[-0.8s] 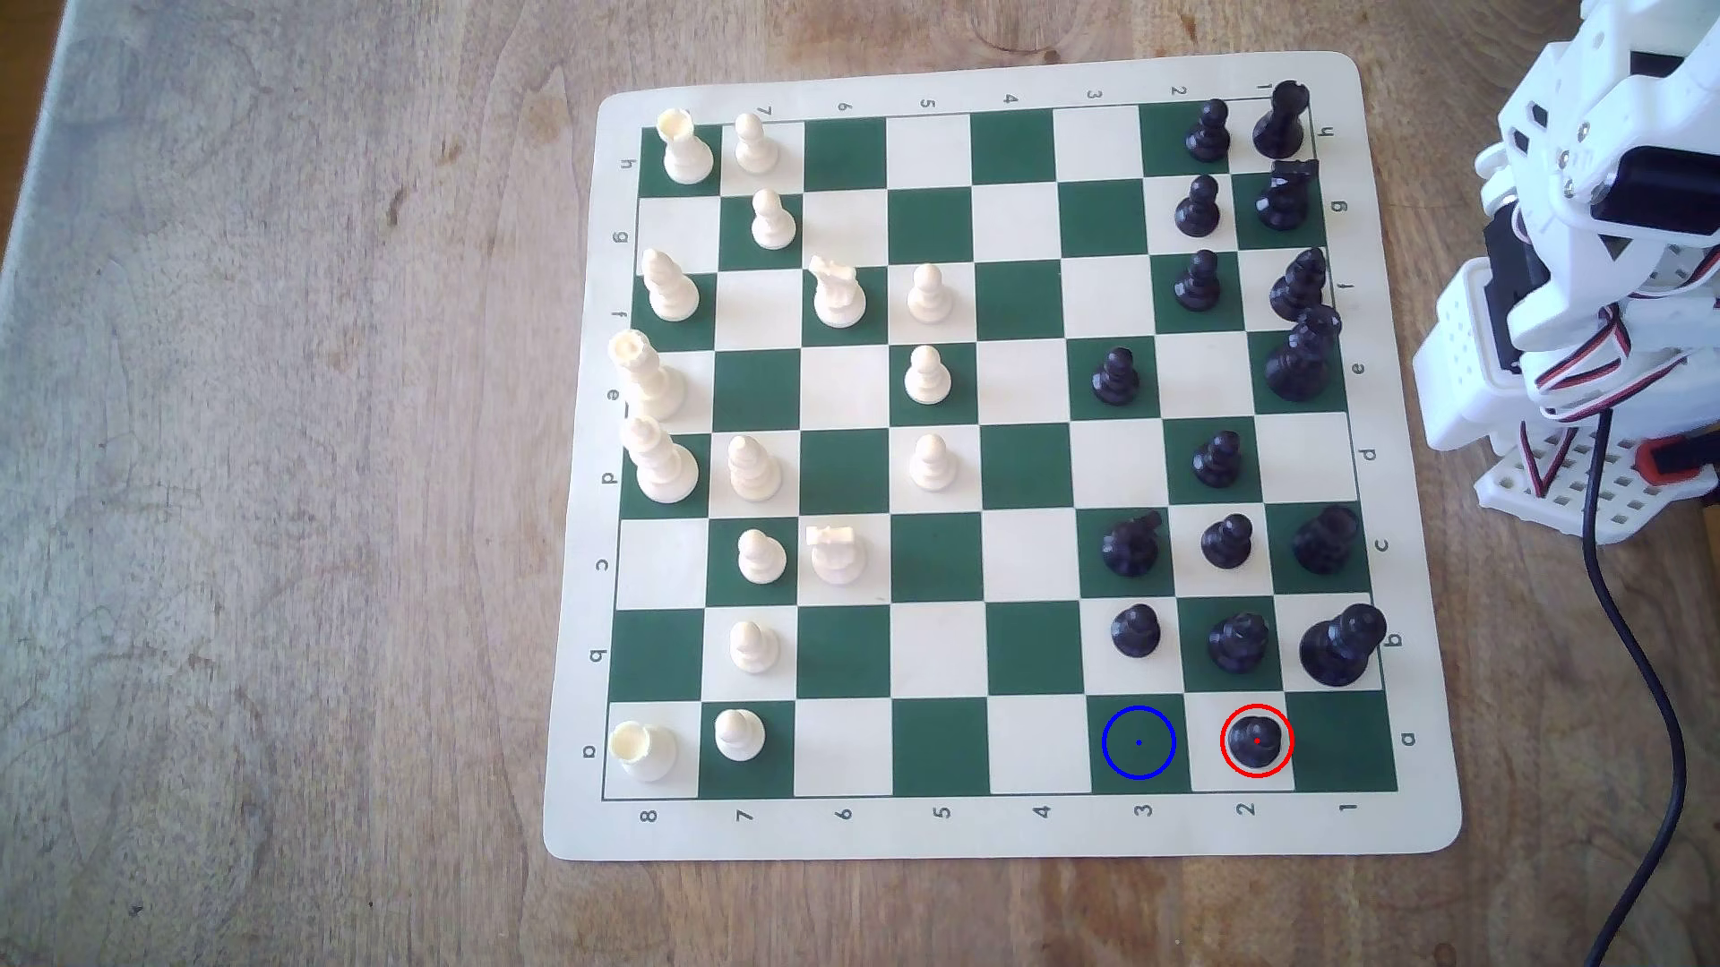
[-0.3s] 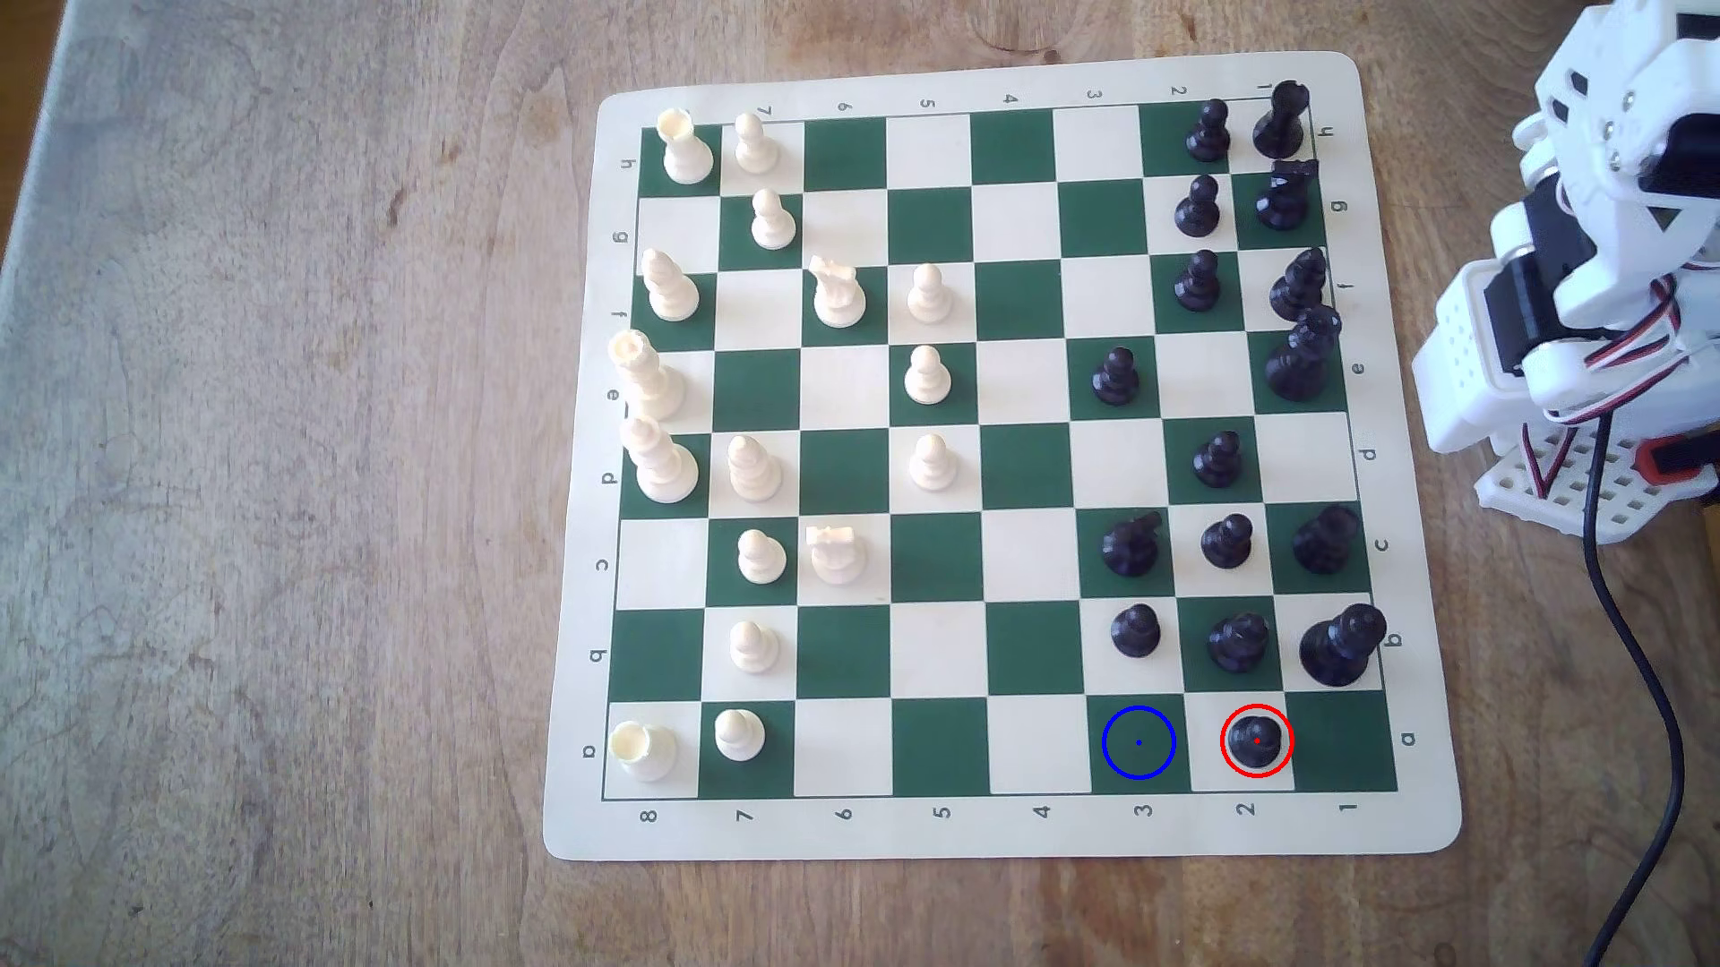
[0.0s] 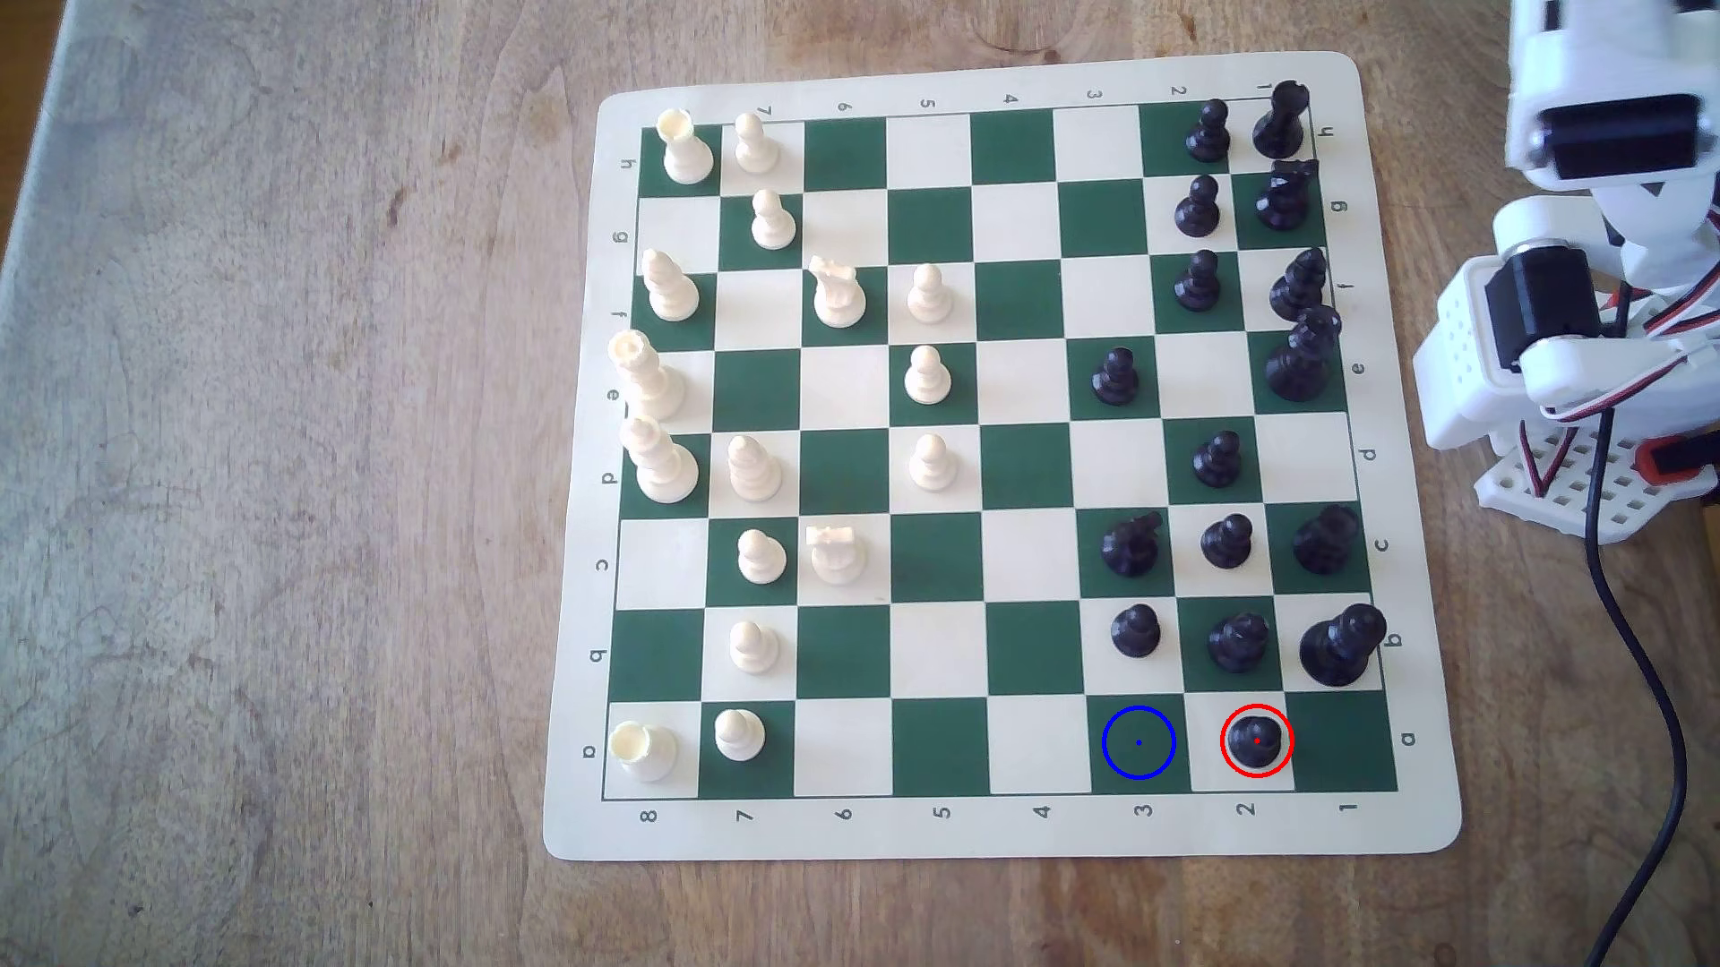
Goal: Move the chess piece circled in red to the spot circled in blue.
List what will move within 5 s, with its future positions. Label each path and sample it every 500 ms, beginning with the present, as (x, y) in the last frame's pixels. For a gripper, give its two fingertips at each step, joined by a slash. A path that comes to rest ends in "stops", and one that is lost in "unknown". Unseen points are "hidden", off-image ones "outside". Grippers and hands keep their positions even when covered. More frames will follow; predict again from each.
gripper: outside (1080, 23)/(1082, 86) (1016, 303)/(1044, 389) (1212, 491)/(1272, 555) (1254, 620)/(1310, 664) (1250, 691)/(1288, 722) (1257, 724)/(1288, 748) (1255, 724)/(1281, 744) (1249, 730)/(1275, 750) (1239, 730)/(1262, 748) (1239, 729)/(1255, 742)

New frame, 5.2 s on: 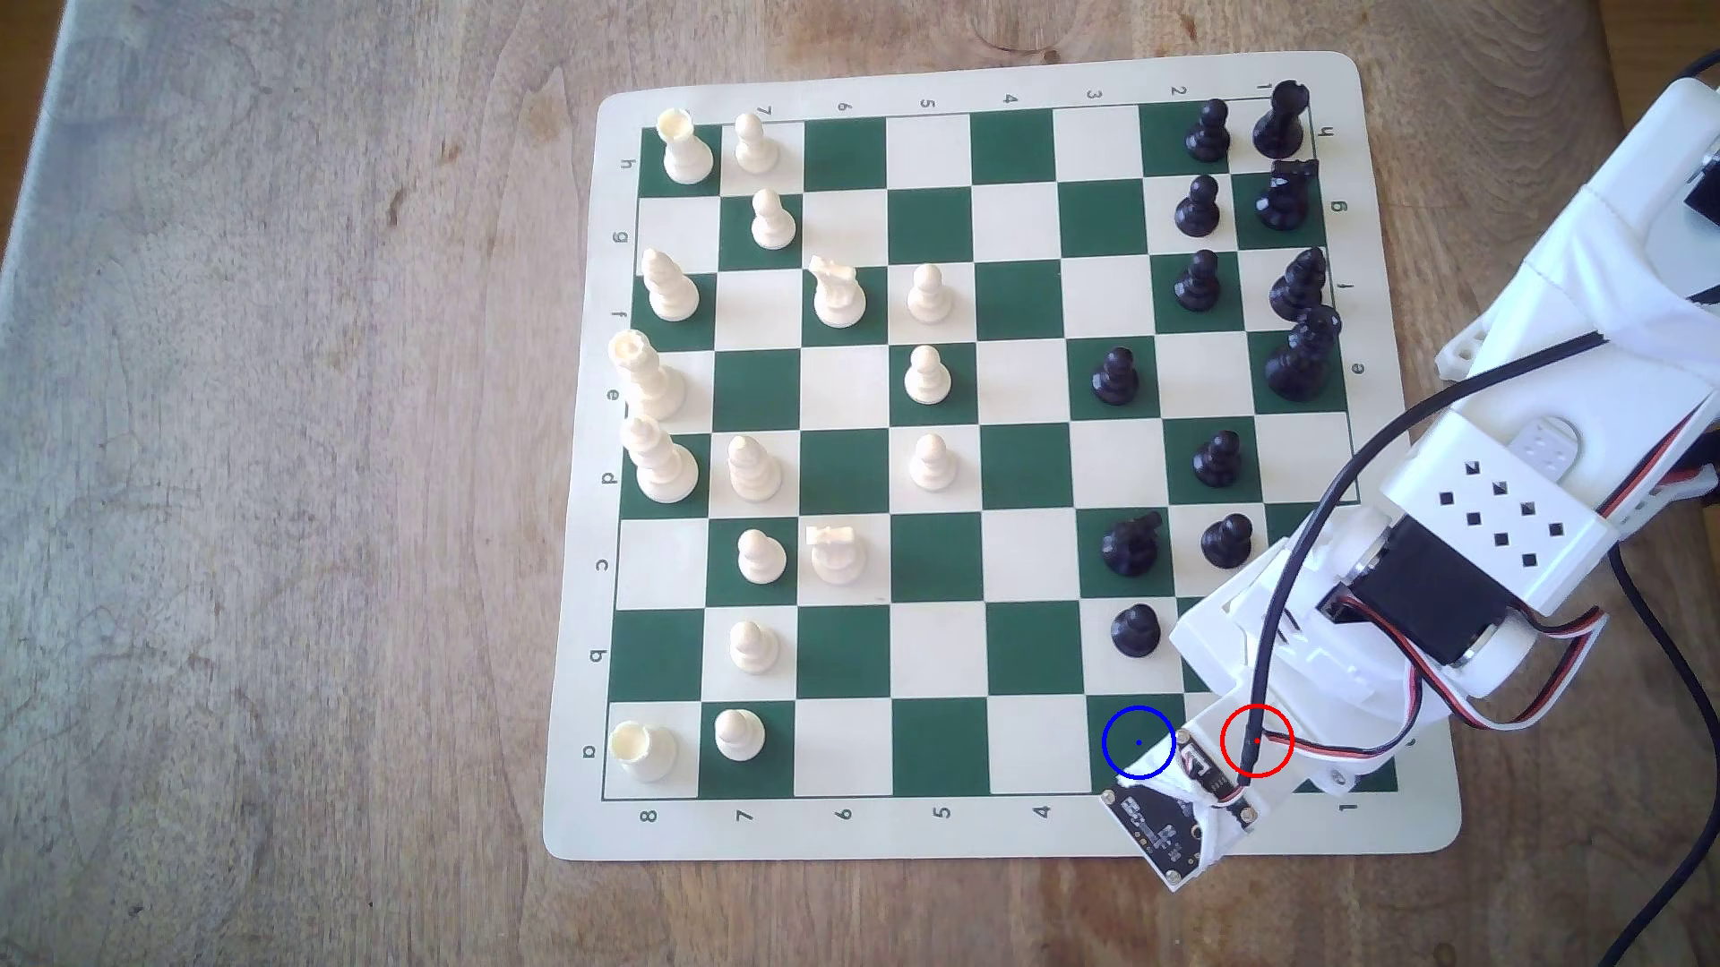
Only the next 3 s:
gripper: (1240, 727)/(1255, 739) (1210, 768)/(1224, 780) (1145, 728)/(1157, 741) (1123, 732)/(1135, 745) (1119, 728)/(1131, 742) (1132, 736)/(1144, 749) (1140, 729)/(1178, 771)

